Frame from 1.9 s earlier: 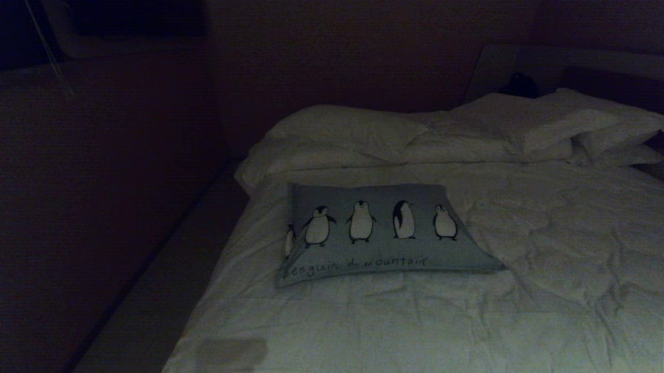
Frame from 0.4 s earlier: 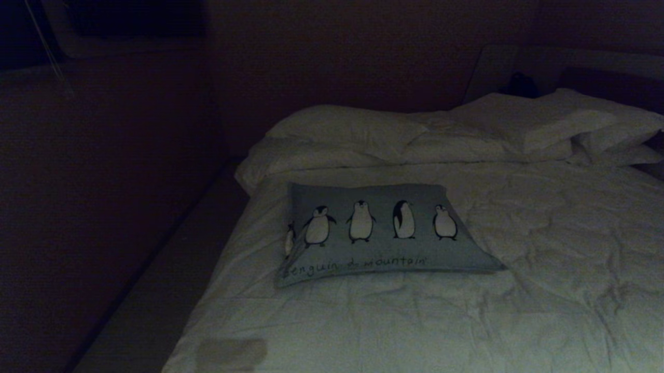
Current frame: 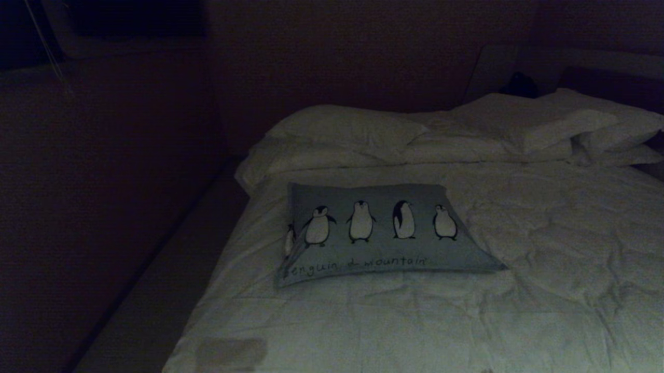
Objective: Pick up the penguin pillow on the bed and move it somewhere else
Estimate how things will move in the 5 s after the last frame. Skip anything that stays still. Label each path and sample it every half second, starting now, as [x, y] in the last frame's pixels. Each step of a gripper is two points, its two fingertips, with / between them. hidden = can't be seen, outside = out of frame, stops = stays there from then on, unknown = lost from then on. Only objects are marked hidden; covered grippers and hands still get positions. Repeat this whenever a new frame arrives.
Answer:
robot's right gripper: outside [595, 315]/[595, 315] [490, 242]/[490, 242] [424, 219]/[425, 219] [406, 221]/[406, 221] [378, 220]/[399, 221] [360, 220]/[389, 220] [362, 237]/[392, 236] [369, 247]/[391, 246] [380, 247]/[380, 247] [380, 237]/[380, 237]

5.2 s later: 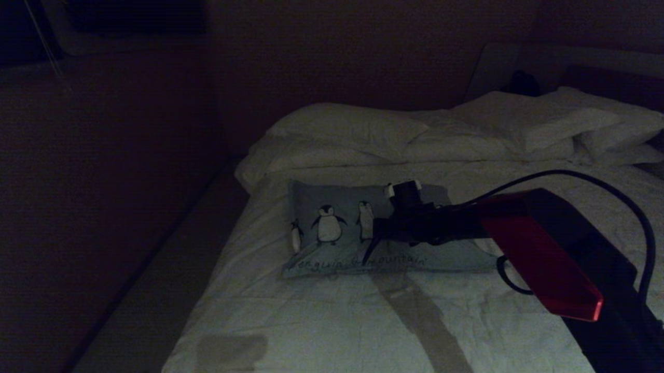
robot's right gripper: [381, 226]/[381, 226] [385, 209]/[385, 209] [391, 231]/[391, 231] [401, 249]/[401, 249] [418, 228]/[418, 228] [450, 221]/[450, 221] [468, 244]/[468, 244] [487, 249]/[487, 249] [486, 252]/[495, 255] [489, 255]/[513, 262] [484, 252]/[513, 260]

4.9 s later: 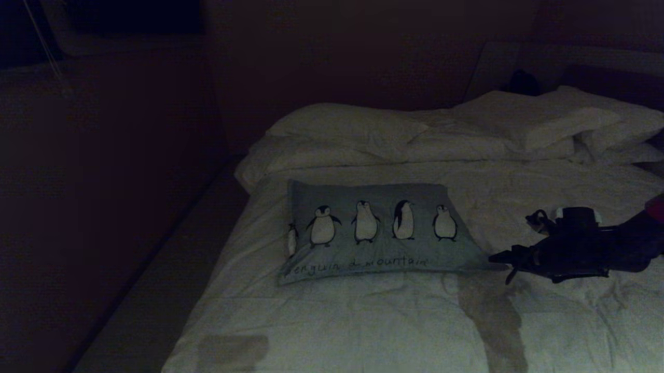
robot's right gripper: [486, 253]/[513, 260] [485, 256]/[515, 260] [464, 248]/[494, 236] [458, 254]/[485, 234] [462, 264]/[488, 241] [456, 254]/[481, 231] [457, 267]/[480, 244] [452, 259]/[476, 238] [453, 256]/[471, 241] [462, 243]/[463, 243] [462, 222]/[462, 221]

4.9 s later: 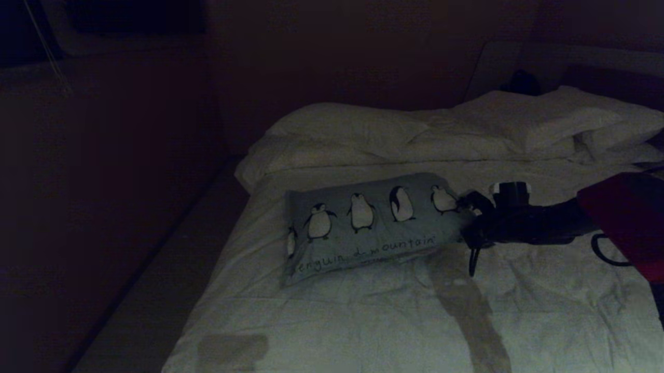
blue penguin pillow: [376, 223] [391, 213] [417, 205] [509, 201] [582, 195] [600, 202] [633, 219] [655, 225] [659, 220] [656, 219] [659, 225]
robot's right gripper: [462, 224]/[462, 224] [468, 190]/[468, 190] [496, 138]/[497, 138] [559, 64]/[559, 64] [621, 37]/[622, 37] [663, 38]/[663, 38] outside outside outside outside outside

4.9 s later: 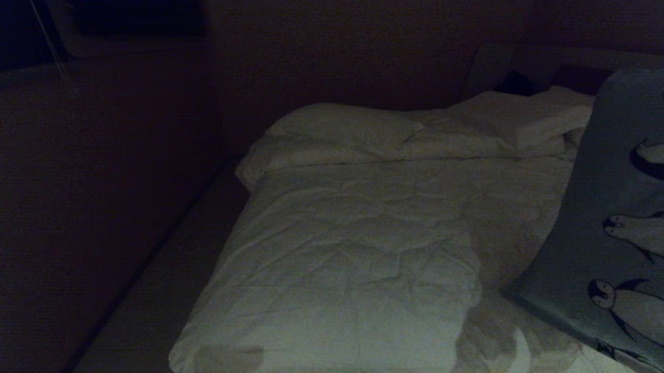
blue penguin pillow: [659, 225] [659, 227] [659, 227] [657, 226] [657, 229] [658, 234] [654, 235] stops

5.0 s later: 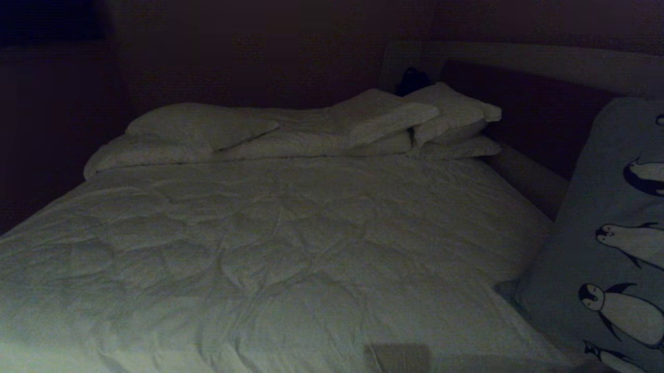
blue penguin pillow: [651, 238] [654, 245] [660, 257] [655, 252] [637, 235] [611, 210] [598, 191] [576, 190] [555, 223] [561, 255] [579, 266]
robot's right gripper: outside outside outside outside [659, 86]/[660, 86] [660, 53]/[661, 53] [648, 32]/[649, 33] [632, 18]/[632, 19] [588, 82]/[589, 83] [590, 169]/[591, 169] [642, 207]/[643, 208]

